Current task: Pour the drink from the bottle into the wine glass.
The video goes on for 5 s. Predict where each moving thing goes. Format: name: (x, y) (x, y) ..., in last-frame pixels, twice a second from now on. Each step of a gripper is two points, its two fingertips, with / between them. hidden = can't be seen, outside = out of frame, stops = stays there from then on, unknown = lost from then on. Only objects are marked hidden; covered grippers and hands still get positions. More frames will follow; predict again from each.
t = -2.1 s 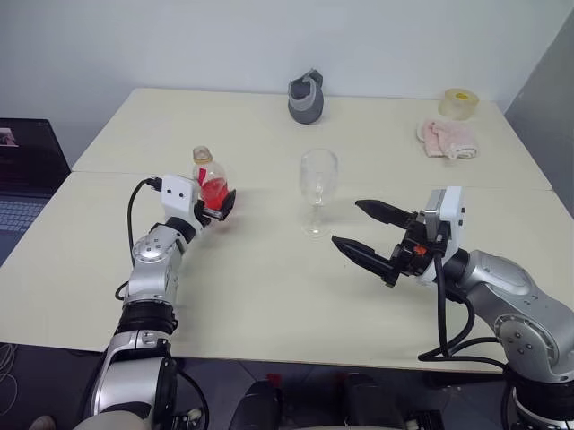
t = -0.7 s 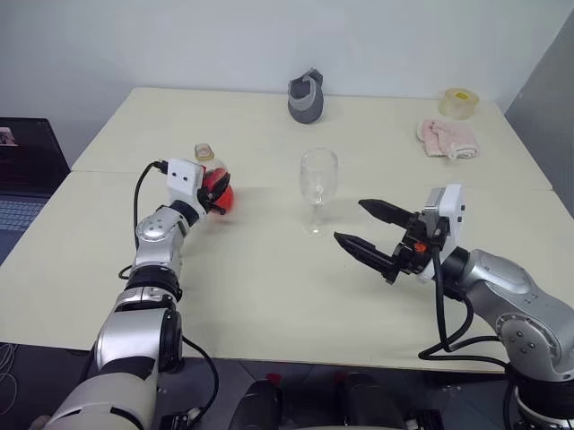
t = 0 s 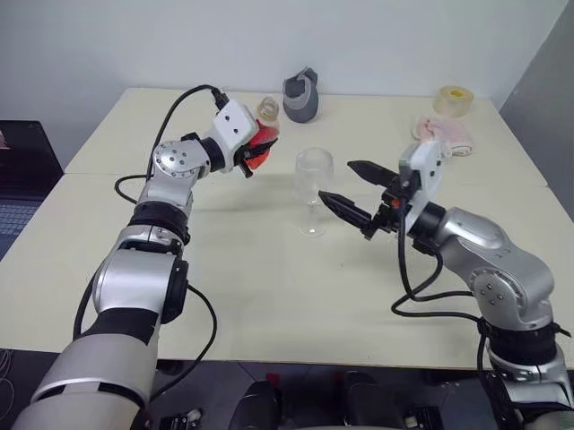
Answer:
clear plastic drink bottle: (259, 135) (265, 133) (261, 128) (262, 123) (261, 120) (262, 119) (260, 114) (259, 111) (259, 104) (258, 98) (258, 92)
left gripper: (249, 119)/(278, 139) (261, 113)/(277, 142) (262, 108)/(270, 141) (266, 106)/(265, 139) (268, 103)/(261, 136) (271, 103)/(258, 135) (270, 99)/(256, 131) (271, 98)/(254, 128) (271, 92)/(252, 121) (272, 86)/(251, 115) (272, 81)/(250, 109)
right gripper: (318, 192)/(347, 163) (313, 180)/(343, 153) (308, 179)/(339, 153) (307, 178)/(338, 153) (309, 178)/(340, 152) (309, 176)/(341, 150) (310, 176)/(341, 150) (308, 179)/(337, 151) (307, 178)/(337, 150) (306, 176)/(336, 149) (305, 171)/(336, 144)

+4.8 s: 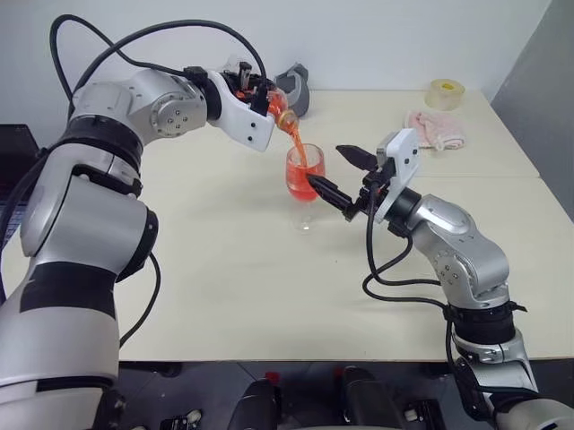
clear plastic drink bottle: (258, 93) (258, 90) (258, 88) (258, 89) (258, 86) (257, 89) (252, 90) (229, 98) (202, 144) (201, 187) (203, 185)
left gripper: (272, 82)/(250, 110) (272, 79)/(250, 108) (272, 77)/(250, 106) (272, 78)/(250, 107) (270, 74)/(251, 104) (265, 74)/(256, 105) (248, 73)/(264, 101) (213, 86)/(247, 99) (182, 137)/(217, 137) (180, 180)/(217, 179) (176, 185)/(226, 184)
right gripper: (306, 174)/(335, 147) (305, 167)/(336, 140) (304, 161)/(337, 135) (305, 162)/(337, 135) (305, 163)/(338, 136) (306, 163)/(338, 136) (309, 167)/(340, 139) (313, 194)/(341, 162) (319, 235)/(341, 197) (324, 254)/(344, 212) (323, 250)/(344, 209)

